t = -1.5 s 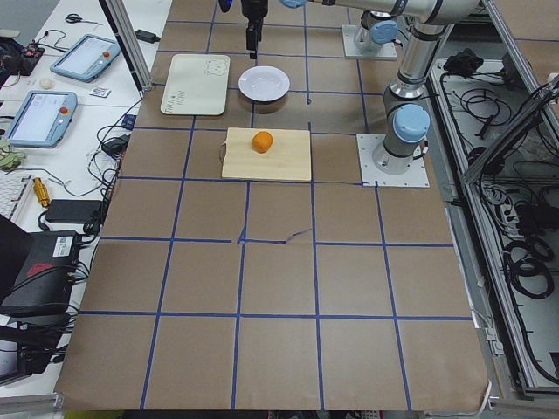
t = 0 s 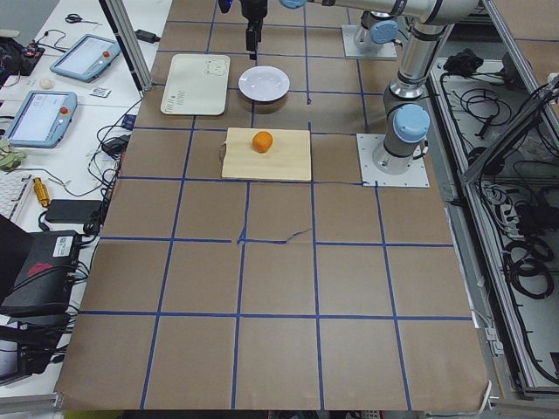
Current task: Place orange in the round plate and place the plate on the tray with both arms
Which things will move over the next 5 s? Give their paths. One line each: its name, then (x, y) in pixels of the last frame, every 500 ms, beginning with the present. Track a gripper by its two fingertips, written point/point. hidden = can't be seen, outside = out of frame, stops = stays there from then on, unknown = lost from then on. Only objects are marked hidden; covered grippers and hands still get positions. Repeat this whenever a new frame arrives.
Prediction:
orange: (262, 141) (262, 141) (262, 141) (262, 141) (261, 141) (257, 135) (256, 123) (261, 106) (266, 89) (268, 80) (268, 81)
right gripper: (253, 60)/(253, 53) (250, 87)/(253, 77) (251, 110)/(256, 98) (254, 129)/(263, 118) (255, 144)/(267, 134) (252, 141)/(261, 128) (254, 130)/(260, 117) (261, 112)/(262, 100) (267, 94)/(264, 83) (270, 78)/(262, 67) (269, 62)/(256, 51)

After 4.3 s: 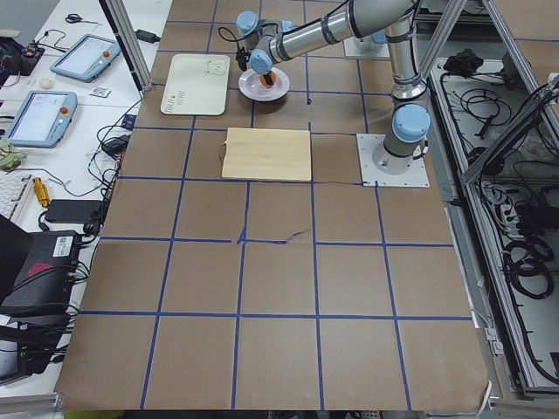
orange: (268, 79) (268, 80) (267, 82) (267, 82) (266, 83) (266, 83) (266, 83) (266, 83) (266, 83) (266, 83) (247, 78)
white round plate: (264, 84) (264, 84) (264, 84) (264, 84) (264, 84) (264, 84) (264, 84) (264, 84) (264, 83) (264, 83) (245, 77)
right gripper: (271, 85)/(265, 74) (269, 70)/(259, 58) (268, 54)/(253, 42) (263, 53)/(253, 41) (259, 60)/(258, 49) (262, 61)/(262, 51) (265, 61)/(265, 53) stops
left gripper: outside outside outside outside (258, 54)/(261, 52) (261, 61)/(263, 59) (264, 69)/(266, 66) (265, 72)/(266, 69) (266, 71)/(266, 68) (266, 70)/(266, 67) (248, 65)/(249, 62)

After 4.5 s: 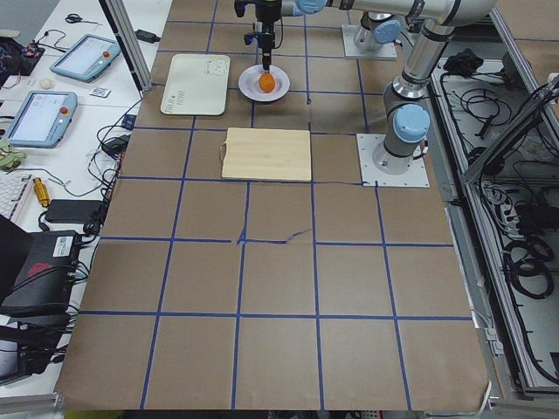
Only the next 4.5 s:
orange: (266, 83) (245, 78) (224, 72) (207, 70) (201, 76) (196, 82) stops
white round plate: (264, 83) (243, 76) (223, 70) (207, 66) (201, 73) (197, 79) stops
left gripper: (266, 70)/(266, 67) (247, 65)/(248, 61) (228, 60)/(229, 56) (212, 57)/(214, 52) (206, 60)/(210, 56) (200, 63)/(206, 60) outside outside outside outside

